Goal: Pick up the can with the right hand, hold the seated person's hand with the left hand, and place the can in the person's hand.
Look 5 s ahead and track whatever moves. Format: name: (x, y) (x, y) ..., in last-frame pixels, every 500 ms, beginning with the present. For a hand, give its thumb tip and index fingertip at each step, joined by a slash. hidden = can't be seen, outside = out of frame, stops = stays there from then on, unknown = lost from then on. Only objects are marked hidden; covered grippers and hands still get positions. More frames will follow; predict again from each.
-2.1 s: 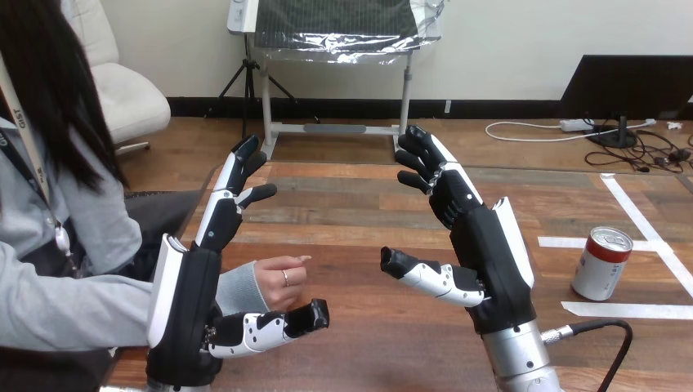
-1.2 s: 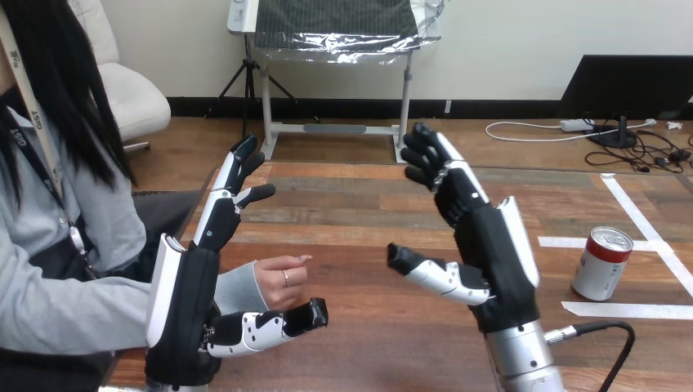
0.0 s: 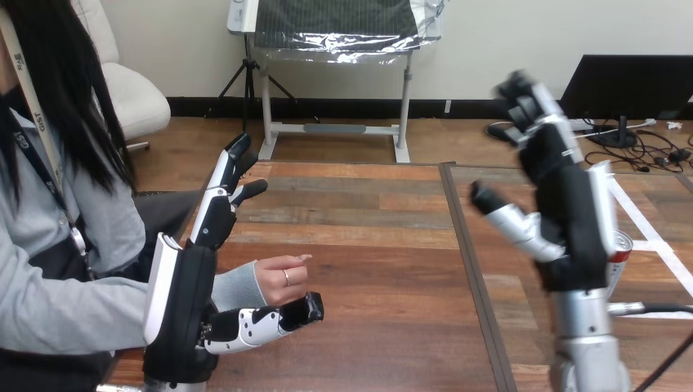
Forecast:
left robot hand: (316, 304)/(245, 138) (315, 304)/(247, 139) (310, 302)/(243, 138) (308, 301)/(241, 137) (307, 301)/(240, 136) (303, 300)/(235, 135) (298, 299)/(226, 132) (296, 302)/(225, 133) (294, 304)/(224, 135) (293, 309)/(227, 140) (290, 313)/(226, 143)
right robot hand: (475, 191)/(514, 74) (521, 165)/(572, 60) (556, 154)/(616, 59) (572, 150)/(643, 61) (596, 143)/(675, 62) (607, 141)/(690, 74) (604, 160)/(682, 106) (589, 182)/(666, 136) (574, 204)/(651, 166) (564, 220)/(639, 187) (562, 229)/(632, 204)

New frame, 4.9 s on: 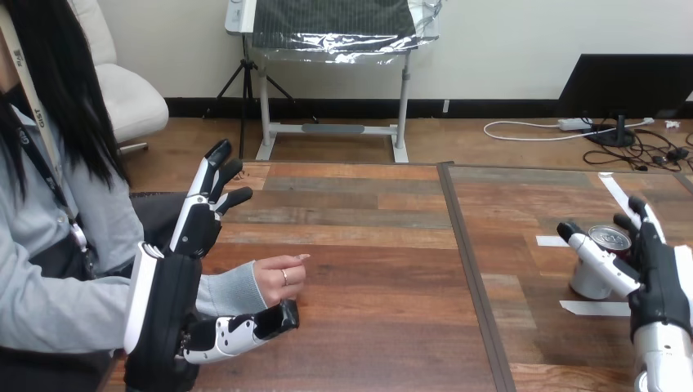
red and silver can: (601, 263) (601, 263) (601, 263) (600, 263) (599, 263) (592, 265) (575, 267) (568, 264) (565, 263) stops
right robot hand: (562, 227)/(633, 200) (561, 237)/(627, 218) (560, 246)/(627, 222) (559, 256)/(627, 227) (559, 265)/(627, 231) (564, 269)/(620, 240) (566, 266)/(606, 248) (564, 261)/(599, 246) (563, 256)/(596, 241) (562, 250)/(597, 234) (560, 246)/(594, 229)

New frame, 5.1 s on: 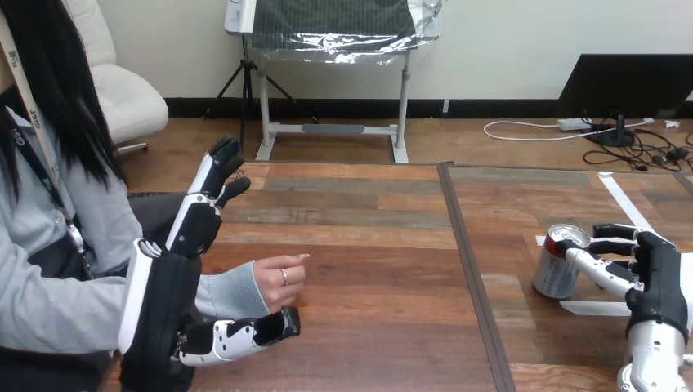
red and silver can: (561, 262) (557, 259) (554, 257) (551, 255) (550, 254) (550, 254) (550, 254) (551, 256) (549, 258) (545, 261) (542, 264)
right robot hand: (559, 246)/(593, 228) (551, 248)/(589, 227) (541, 248)/(592, 221) (531, 249)/(598, 215) (524, 246)/(596, 210) (518, 240)/(587, 204) (509, 232)/(575, 195) (502, 230)/(562, 195) (502, 247)/(551, 209) (502, 248)/(548, 217) (502, 250)/(546, 224)

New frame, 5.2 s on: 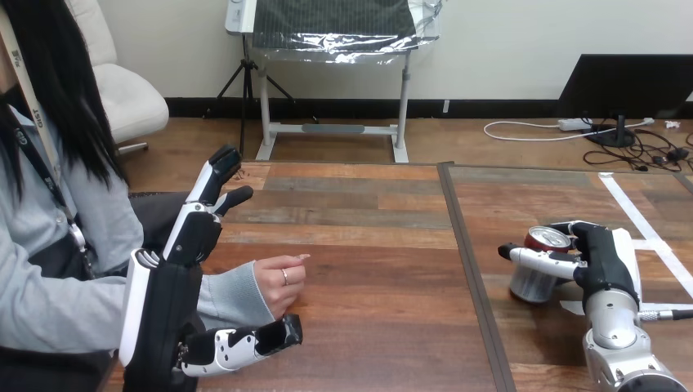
right robot hand: (502, 250)/(545, 227) (500, 243)/(537, 221) (499, 236)/(530, 215) (492, 224)/(522, 200) (483, 218)/(513, 192) (475, 218)/(504, 189) (470, 217)/(499, 184) (473, 213)/(510, 175) (476, 209)/(521, 165) (480, 205)/(531, 158) (489, 207)/(540, 162)

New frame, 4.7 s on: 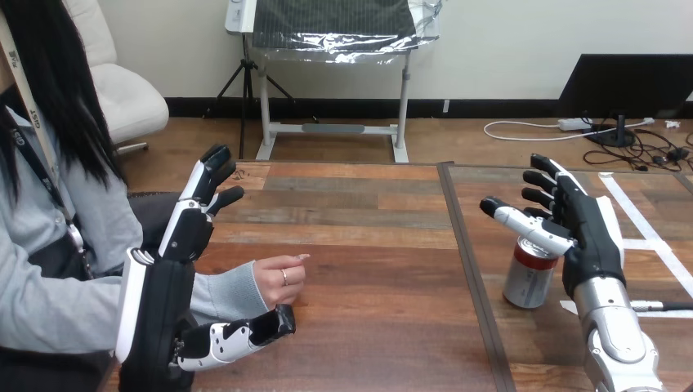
right robot hand: (484, 204)/(533, 159) (492, 210)/(545, 165) (501, 218)/(551, 175) (504, 231)/(555, 188) (505, 245)/(557, 202) (502, 255)/(555, 211) (499, 265)/(553, 219) (497, 272)/(550, 227) (500, 271)/(544, 232) (501, 271)/(540, 239) (501, 269)/(538, 241)

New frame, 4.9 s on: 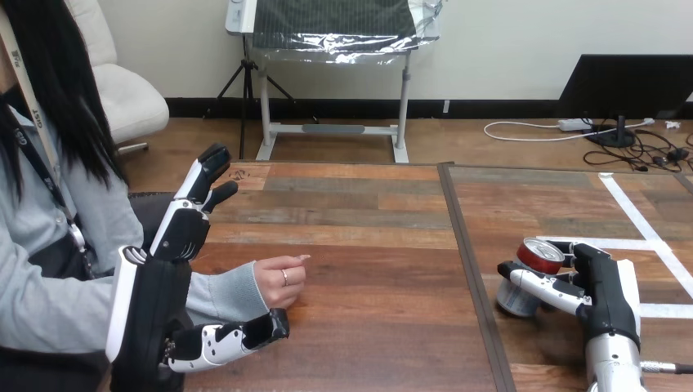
red and silver can: (530, 277) (527, 276) (523, 276) (519, 276) (511, 276) (504, 276) (501, 279) (499, 281) (498, 283) stops
left robot hand: (280, 322)/(222, 147) (280, 322)/(223, 147) (284, 321)/(225, 147) (289, 316)/(229, 146) (287, 310)/(225, 143) (285, 303)/(221, 140) (285, 301)/(222, 137) (285, 298)/(223, 135) (285, 296)/(223, 133) stops
right robot hand: (501, 269)/(538, 241) (500, 269)/(537, 241) (496, 270)/(535, 241) (492, 269)/(528, 240) (484, 267)/(517, 236) (476, 264)/(506, 232) (473, 263)/(501, 228) (469, 261)/(497, 224) (463, 262)/(489, 223) (453, 267)/(478, 226) (449, 266)/(475, 216)

